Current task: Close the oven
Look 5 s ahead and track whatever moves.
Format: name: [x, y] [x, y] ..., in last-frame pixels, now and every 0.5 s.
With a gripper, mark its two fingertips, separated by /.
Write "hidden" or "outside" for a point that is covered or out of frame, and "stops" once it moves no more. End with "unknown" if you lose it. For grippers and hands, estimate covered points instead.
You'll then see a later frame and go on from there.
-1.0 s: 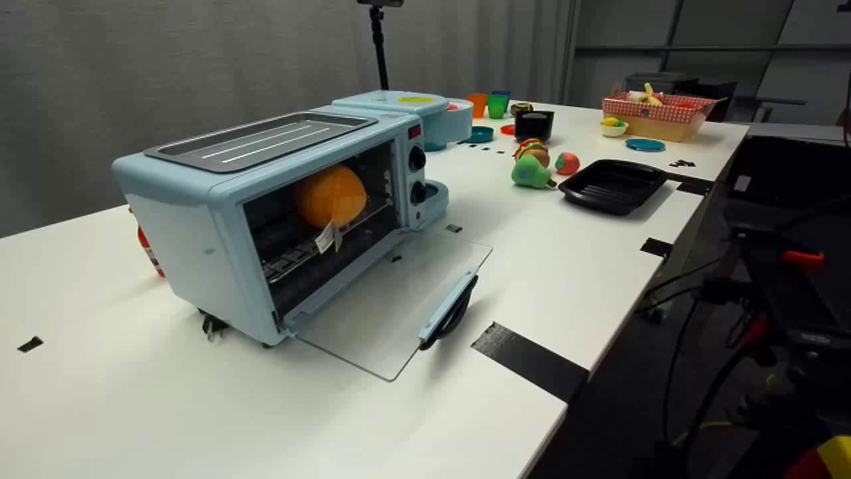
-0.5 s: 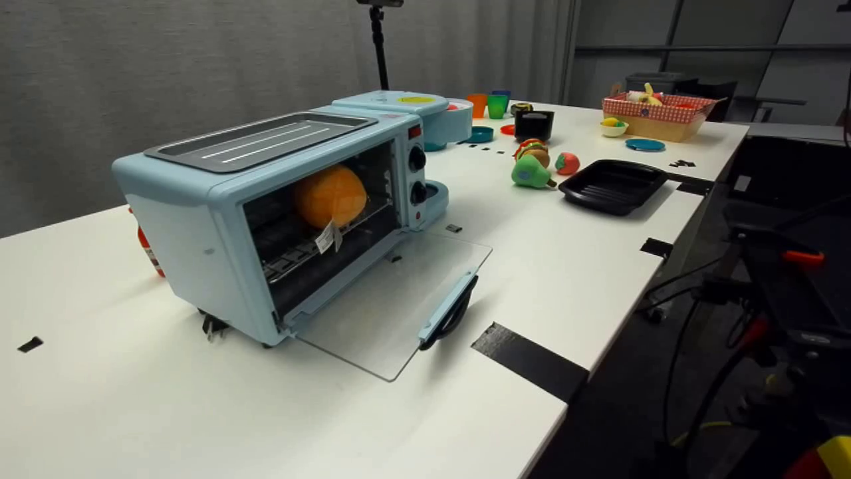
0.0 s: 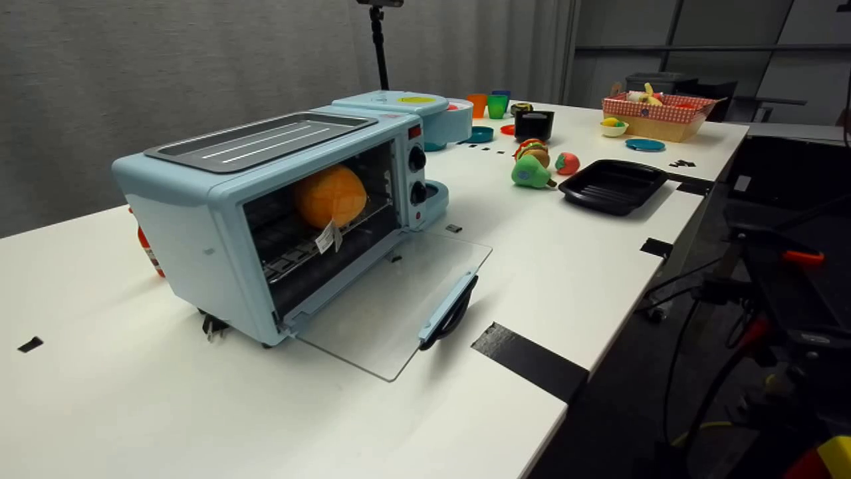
gripper: outside outside [841, 99]/outside [717, 172]/[728, 220] [630, 201]/[630, 255] [599, 212]/[593, 265] [600, 212]/[593, 266] [585, 236]/[574, 288] [554, 268]/[534, 317] [527, 284]/[503, 328] [496, 283]/[468, 325]

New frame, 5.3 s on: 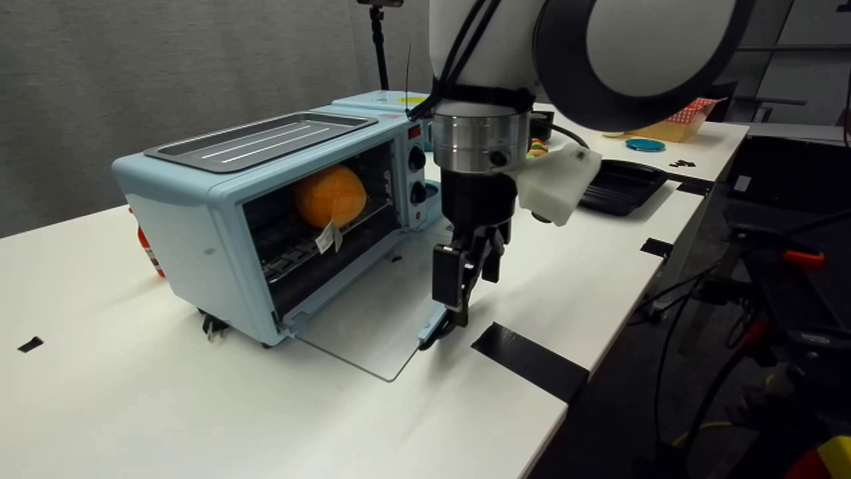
glass oven door with black handle: [392, 301] [390, 296] [377, 275] [332, 228] [327, 224] stops
gripper: [488, 282]/[459, 322] [486, 279]/[457, 319] [480, 248]/[449, 285] [461, 214]/[427, 248] [445, 201]/[408, 233] [435, 168]/[396, 197] [435, 111]/[401, 135] [457, 76]/[432, 93] stops

